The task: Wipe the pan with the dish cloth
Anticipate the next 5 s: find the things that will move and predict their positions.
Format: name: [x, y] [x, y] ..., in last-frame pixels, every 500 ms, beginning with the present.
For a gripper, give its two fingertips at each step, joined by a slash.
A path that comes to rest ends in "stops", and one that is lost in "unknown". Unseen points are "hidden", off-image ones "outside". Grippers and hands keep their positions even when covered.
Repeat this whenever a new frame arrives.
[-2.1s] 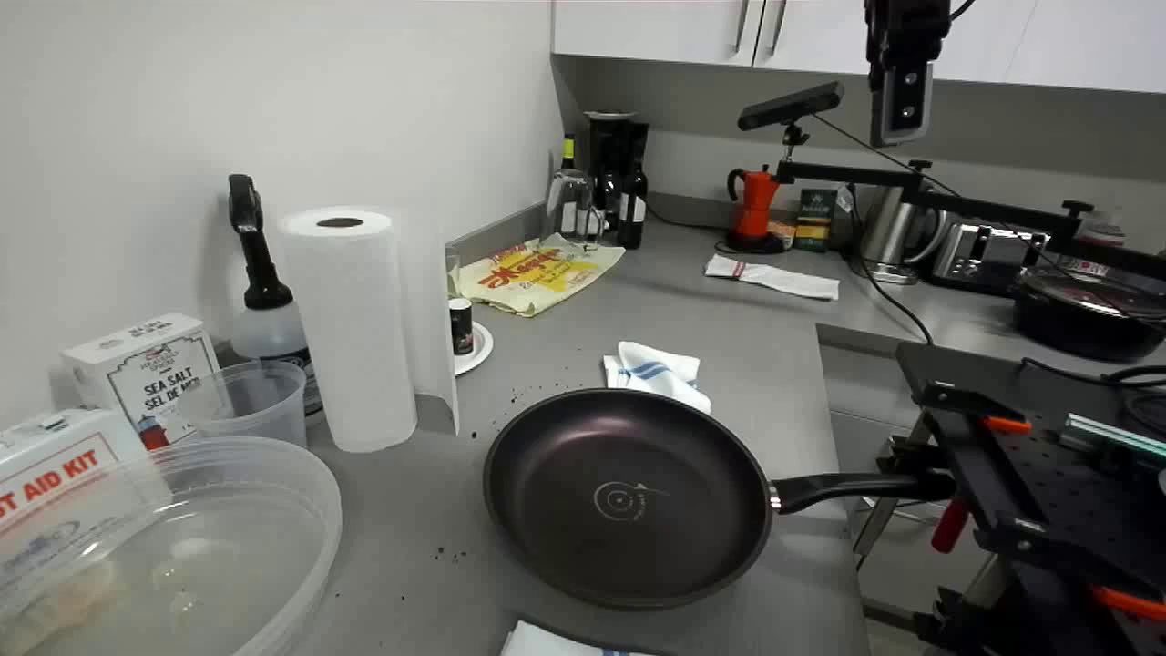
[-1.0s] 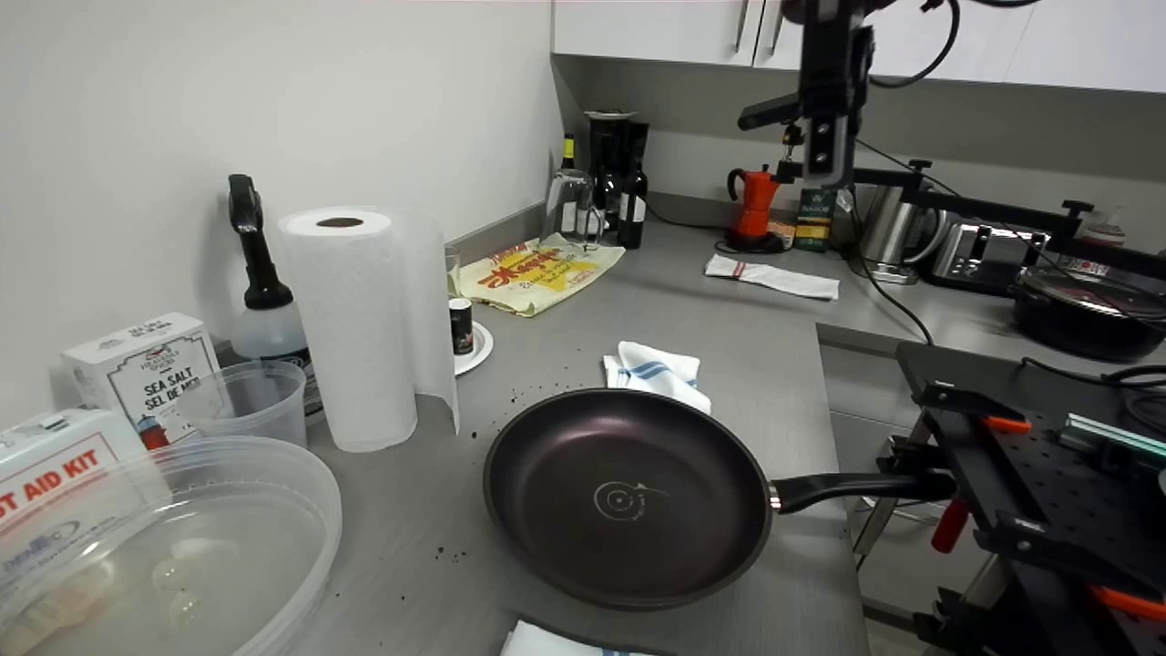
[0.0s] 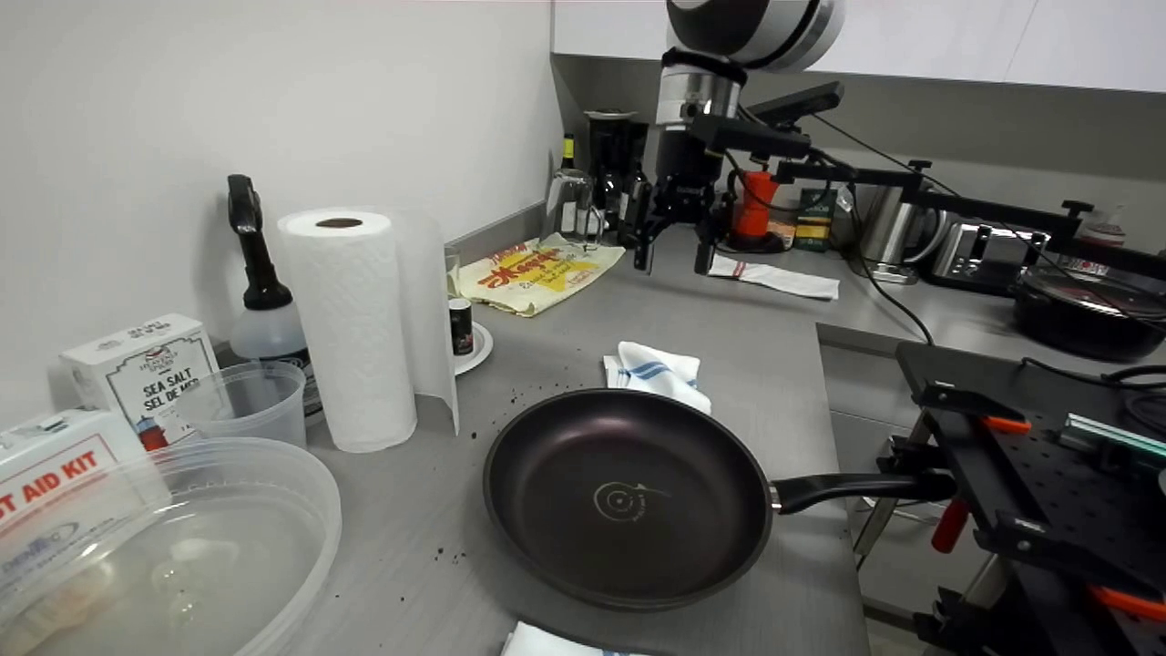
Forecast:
white dish cloth with blue stripes: [656, 379] [656, 379] [656, 379] [656, 379] [656, 379] [656, 379] [653, 378] [648, 377] [645, 374] [641, 366] [636, 348]
gripper: [700, 274]/[646, 276] [688, 302]/[637, 311] [678, 325]/[629, 335] [677, 343]/[629, 354] [689, 364]/[641, 377] [689, 378]/[640, 392] [667, 384]/[637, 392] [655, 386]/[648, 388] [654, 385]/[648, 387] [651, 374]/[645, 375] [641, 343]/[635, 344]

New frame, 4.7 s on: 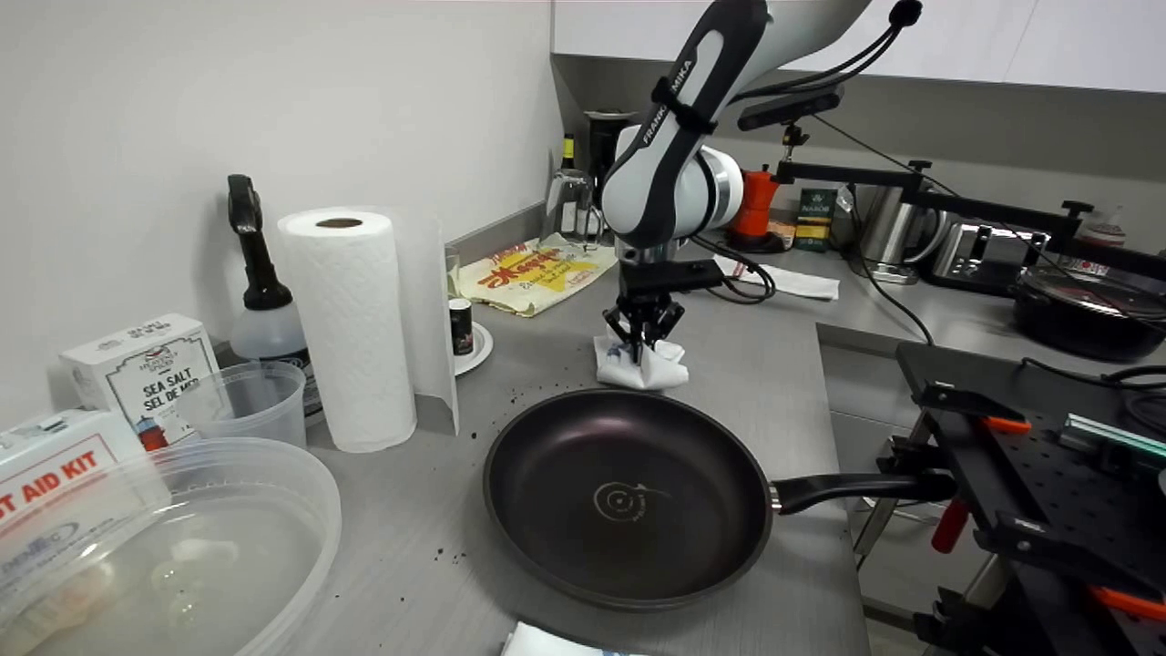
white dish cloth with blue stripes: [639, 363] [633, 335] [628, 341] [645, 385] [662, 421] [661, 436] [639, 420] [627, 421] [622, 433] [617, 446] [608, 475]
gripper: [647, 362]/[641, 363] [638, 327]/[631, 328] [633, 335]/[626, 336] [655, 393]/[648, 396] [681, 409]/[675, 414] [670, 431]/[665, 437] [647, 413]/[641, 417] [642, 416]/[637, 421] [638, 431]/[632, 435] [629, 447]/[624, 452] [619, 472]/[613, 477]

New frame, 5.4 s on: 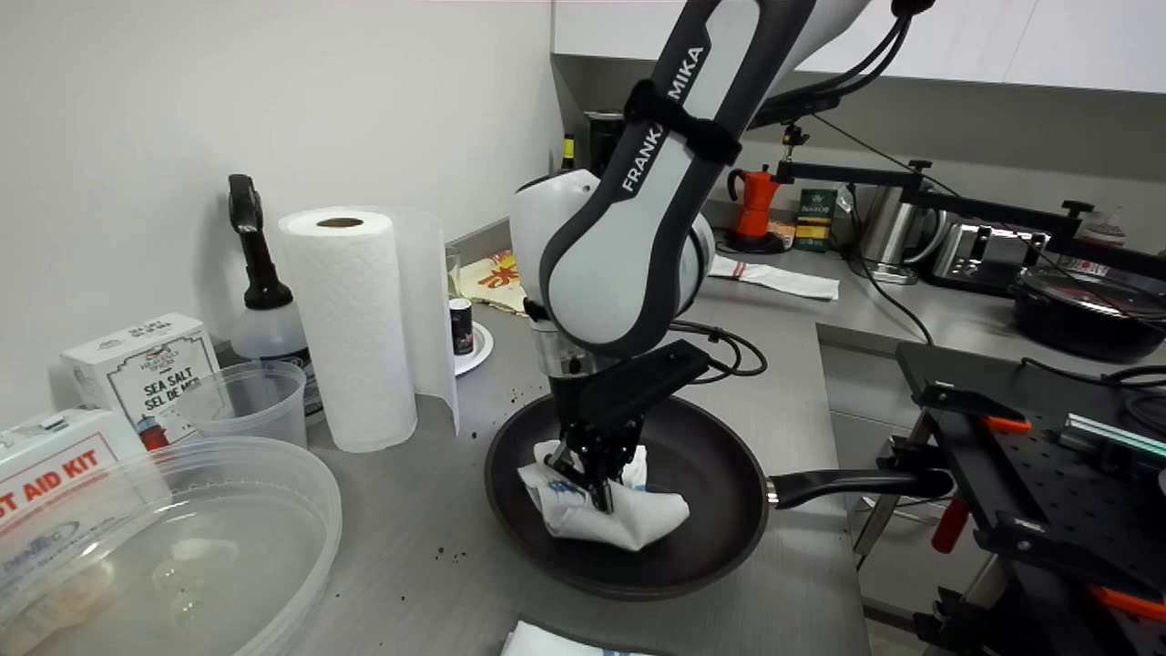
white dish cloth with blue stripes: [599, 501] [608, 539] [610, 545] [612, 549] [597, 491] [638, 352] [680, 309] [688, 348] [677, 366] stops
gripper: [614, 502]/[608, 507] [620, 549]/[612, 554] [621, 566]/[613, 571] [619, 571]/[609, 574] [604, 505]/[594, 507] [644, 356]/[636, 356] [686, 307]/[679, 307] [700, 353]/[693, 354] [683, 371]/[677, 372] stops

